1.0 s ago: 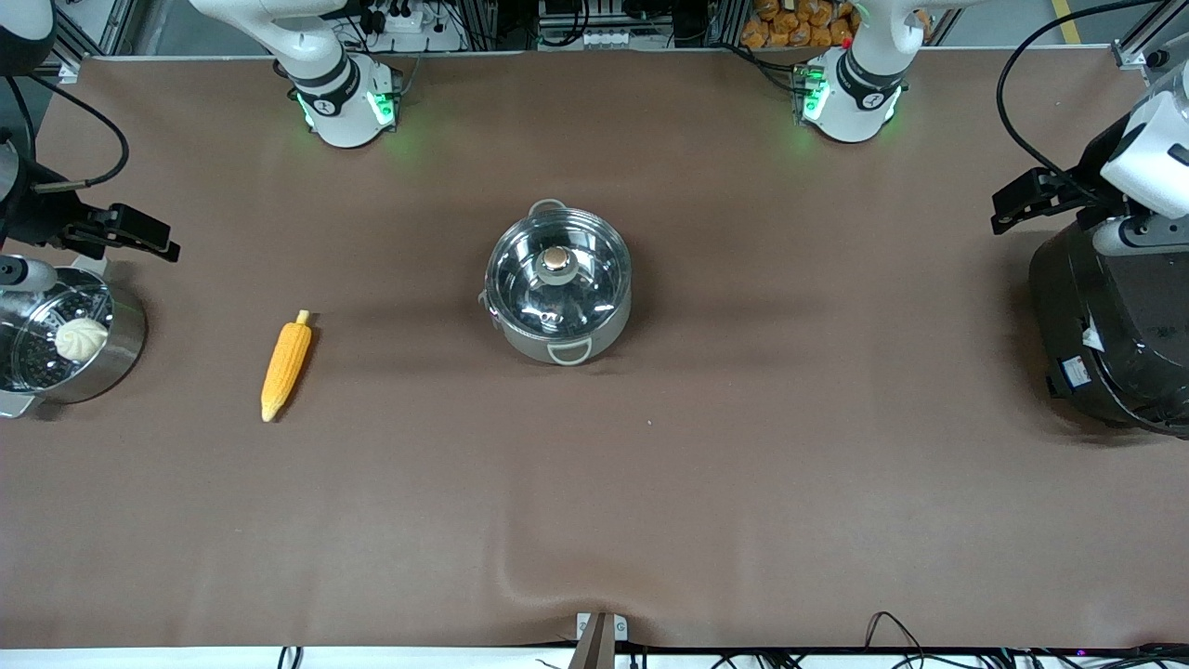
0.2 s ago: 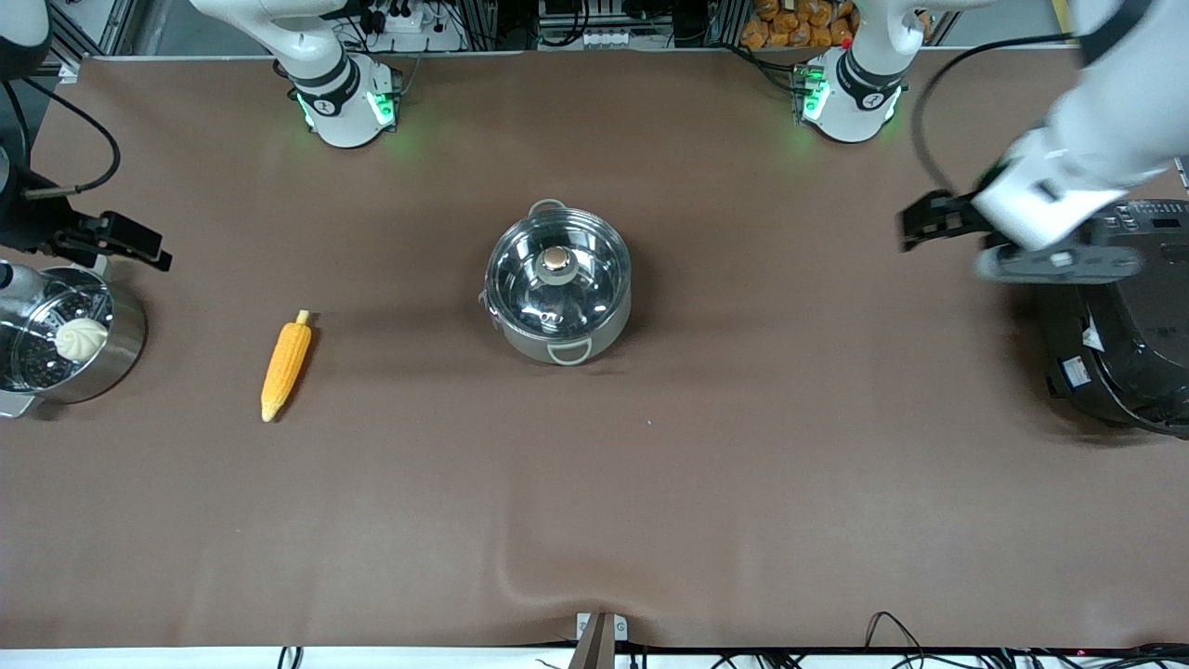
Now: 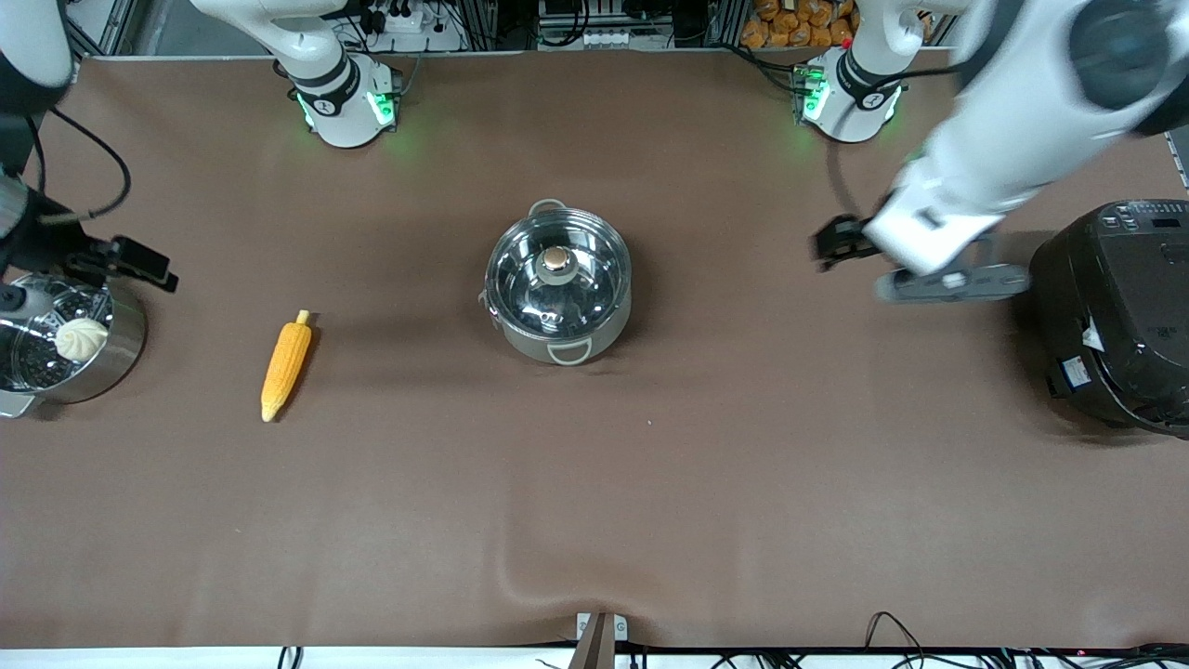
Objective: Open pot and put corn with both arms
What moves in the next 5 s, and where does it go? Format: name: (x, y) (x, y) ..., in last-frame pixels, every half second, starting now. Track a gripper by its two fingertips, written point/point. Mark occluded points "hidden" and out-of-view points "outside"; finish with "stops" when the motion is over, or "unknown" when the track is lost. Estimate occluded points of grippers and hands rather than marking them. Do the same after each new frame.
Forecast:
yellow corn cob: (286, 366) (286, 366) (286, 366) (286, 366) (286, 366) (286, 366) (286, 366) (285, 362) (298, 348) (381, 323) (464, 293)
glass pot lid with knob: (557, 271) (557, 271) (557, 271) (557, 271) (557, 271) (558, 271) (563, 272) (621, 276) (771, 304) (859, 327) (869, 334)
robot's left gripper: (823, 266)/(894, 264) (649, 297)/(711, 281) (558, 286)/(610, 262) (543, 278)/(587, 255) (538, 276)/(579, 257) (541, 272)/(571, 258) (548, 268)/(573, 256) (606, 266)/(634, 251) (765, 303)/(796, 289) (868, 331)/(898, 323) (867, 334)/(893, 328)
robot's right gripper: (107, 283)/(173, 286) (149, 335)/(208, 337) (210, 360)/(262, 362) (242, 363)/(290, 365) (254, 360)/(300, 363) (261, 358)/(304, 362) (282, 358)/(303, 360) (282, 353)/(299, 354) (282, 341)/(303, 343) (386, 307)/(408, 313) (462, 277)/(484, 284)

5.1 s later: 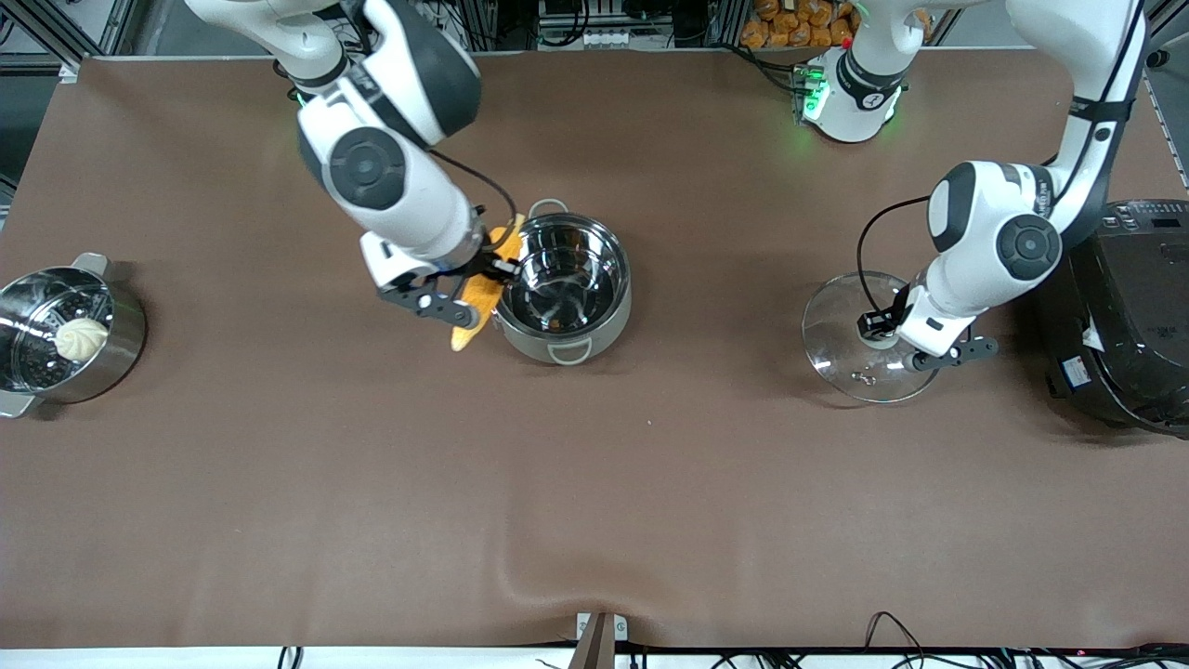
yellow corn cob: (487, 284) (520, 280) (539, 278) (551, 280) (559, 286) stops
robot's left gripper: (867, 334)/(893, 328) (865, 326)/(890, 321) (860, 323)/(884, 318) (869, 340)/(916, 333) (968, 362)/(1028, 349) (981, 328)/(1047, 317) (991, 329)/(1058, 317) (1002, 321)/(1071, 309) (1013, 303)/(1085, 290) (1015, 275)/(1090, 263) (1001, 264)/(1074, 253)
robot's right gripper: (483, 272)/(505, 279) (515, 269)/(535, 276) (539, 260)/(559, 266) (542, 265)/(563, 272) (536, 265)/(572, 277) (520, 273)/(568, 290) (375, 276)/(433, 295) (188, 290)/(252, 302) (99, 298)/(166, 304) (82, 288)/(151, 291) (97, 271)/(164, 276)

